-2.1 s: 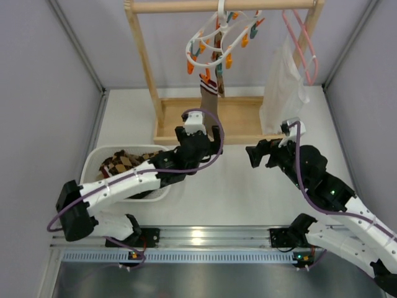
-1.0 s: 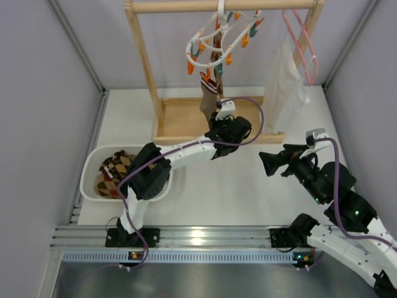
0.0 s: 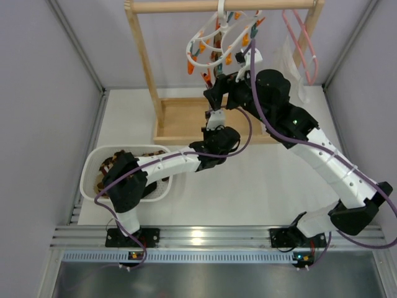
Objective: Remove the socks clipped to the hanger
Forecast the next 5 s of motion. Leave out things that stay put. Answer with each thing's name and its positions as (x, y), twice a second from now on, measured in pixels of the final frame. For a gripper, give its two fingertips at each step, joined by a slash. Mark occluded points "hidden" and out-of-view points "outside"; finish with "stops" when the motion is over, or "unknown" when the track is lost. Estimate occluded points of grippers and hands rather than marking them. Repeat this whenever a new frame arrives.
brown sock with striped cuff: (209, 103) (209, 103) (210, 103) (210, 103) (210, 103) hidden hidden hidden hidden hidden (183, 150)
robot's left gripper: (211, 133)/(211, 133) (212, 133)/(212, 133) (212, 133)/(212, 133) (212, 133)/(212, 133) (212, 134)/(212, 134) (212, 134)/(212, 134) (212, 133)/(212, 133) (212, 133)/(212, 133) (212, 133)/(212, 133) (208, 139)/(208, 139) (186, 144)/(186, 144)
robot's right gripper: (204, 92)/(223, 85) (196, 79)/(214, 71) (196, 75)/(212, 69) (198, 74)/(204, 72) (193, 76)/(206, 72) (199, 74)/(208, 71) (197, 74)/(207, 70) (197, 73)/(212, 69) (203, 72)/(208, 71) (198, 71)/(204, 69) (191, 93)/(213, 84)

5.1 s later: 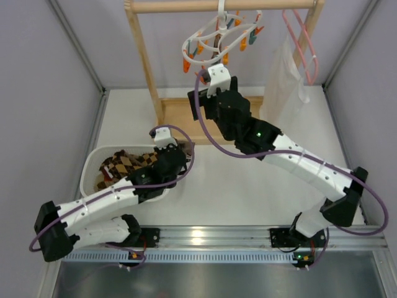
brown sock with striped cuff: (183, 150) (160, 150) (146, 153) (138, 161) (136, 163) stops
robot's left gripper: (180, 145)/(180, 145) (154, 142)/(154, 142) (142, 149)/(142, 149) (133, 163)/(133, 163) (132, 177)/(133, 176) (126, 175)/(140, 161) (120, 163)/(136, 149) (140, 157)/(157, 147) (170, 155)/(186, 152) (196, 132)/(213, 132) (210, 102)/(227, 103)
robot's right gripper: (193, 99)/(219, 90) (221, 129)/(246, 119) (225, 137)/(250, 128) (225, 142)/(249, 133) (223, 149)/(246, 141) (224, 149)/(247, 141) (232, 146)/(256, 139) (235, 149)/(259, 143) (233, 150)/(254, 147) (239, 150)/(259, 144) (242, 155)/(262, 148)

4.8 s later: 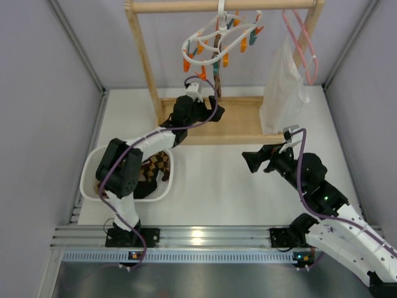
argyle sock: (217, 66) (217, 66) (214, 66) (201, 72) (198, 82) (214, 84) (215, 84) (215, 85) (215, 86) (216, 86) (222, 95)
robot's left gripper: (207, 109)/(223, 110) (209, 90)/(226, 92) (212, 91)/(212, 91) (200, 102)/(200, 102) (198, 117)/(198, 117) (221, 122)/(221, 122) (221, 119)/(221, 119) (219, 120)/(219, 120) (223, 120)/(223, 120) (222, 120)/(223, 120) (193, 123)/(216, 127)
robot's right gripper: (243, 152)/(263, 145) (239, 160)/(258, 153) (237, 162)/(256, 154) (238, 162)/(257, 154) (239, 161)/(258, 153) (244, 154)/(263, 146) (250, 145)/(271, 138) (236, 111)/(260, 106) (209, 102)/(226, 96) (210, 96)/(212, 95) (217, 92)/(217, 92)

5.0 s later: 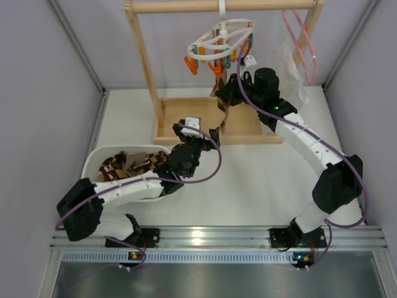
argyle sock: (222, 95) (226, 96) (228, 97) (227, 96) (207, 87) (210, 77) hidden (210, 70) (202, 76) (212, 77) (200, 79)
white clip hanger: (220, 40) (221, 40) (224, 40) (228, 39) (227, 39) (225, 38) (225, 37) (226, 37) (228, 38) stops
robot's left gripper: (195, 123)/(218, 127) (174, 103)/(197, 105) (171, 53)/(184, 52) (196, 54)/(201, 54) (216, 60)/(221, 61) (225, 61)/(229, 62) (233, 57)/(238, 58) (244, 58)/(248, 59) (217, 78)/(233, 80) (173, 97)/(197, 96) (175, 99)/(194, 101)
robot's right gripper: (216, 93)/(216, 93) (218, 95)/(218, 95) (221, 98)/(221, 97) (221, 99)/(222, 98) (220, 91)/(222, 90) (218, 100)/(222, 99) (226, 113)/(237, 108) (231, 127)/(243, 121) (228, 131)/(241, 126) (219, 128)/(232, 124) (221, 134)/(235, 129)

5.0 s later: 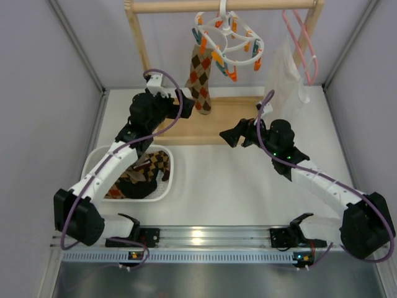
argyle sock: (199, 79) (210, 78) (209, 77) (206, 77) (204, 77) (205, 76) (207, 74) (203, 74) (220, 86) (229, 91) (224, 90)
robot's left gripper: (174, 99)/(194, 101) (182, 88)/(198, 91) (198, 82)/(211, 88) (194, 88)/(207, 92) (199, 86)/(212, 91) (195, 79)/(210, 84) (204, 85)/(205, 85) (204, 79)/(204, 79) (229, 96)/(229, 96) (237, 94)/(237, 94) (217, 96)/(217, 96)
robot's right gripper: (220, 133)/(234, 129) (233, 145)/(246, 136) (232, 154)/(243, 142) (232, 154)/(243, 142) (232, 154)/(243, 142) (233, 154)/(244, 142) (233, 154)/(244, 142) (234, 154)/(246, 142) (250, 142)/(266, 132) (275, 99)/(299, 90) (246, 86)/(266, 80)

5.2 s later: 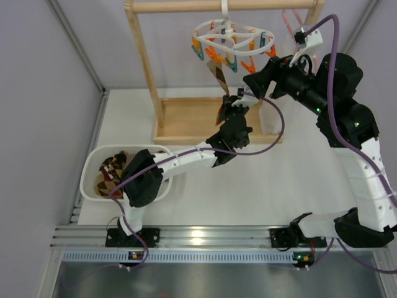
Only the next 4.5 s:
argyle sock: (222, 91) (229, 90) (230, 92) (220, 92) (227, 92) (227, 92) (226, 92) (223, 95) (203, 112) (187, 133)
white clip hanger: (233, 39) (235, 37) (235, 36) (218, 33) (219, 35) (223, 34) stops
robot's left gripper: (225, 96)/(225, 96) (238, 93)/(238, 93) (232, 99)/(232, 99) (225, 95)/(225, 95) (226, 95)/(226, 95) (226, 95)/(226, 95) (227, 96)/(227, 96) (226, 99)/(226, 99) (210, 112)/(210, 112) (188, 121)/(188, 121)
robot's right gripper: (244, 77)/(262, 71) (211, 76)/(229, 67) (215, 60)/(231, 52) (227, 51)/(241, 47) (211, 62)/(226, 54) (205, 66)/(220, 58) (210, 59)/(216, 56) (209, 58)/(215, 55) (204, 63)/(216, 57) (203, 78)/(228, 63)

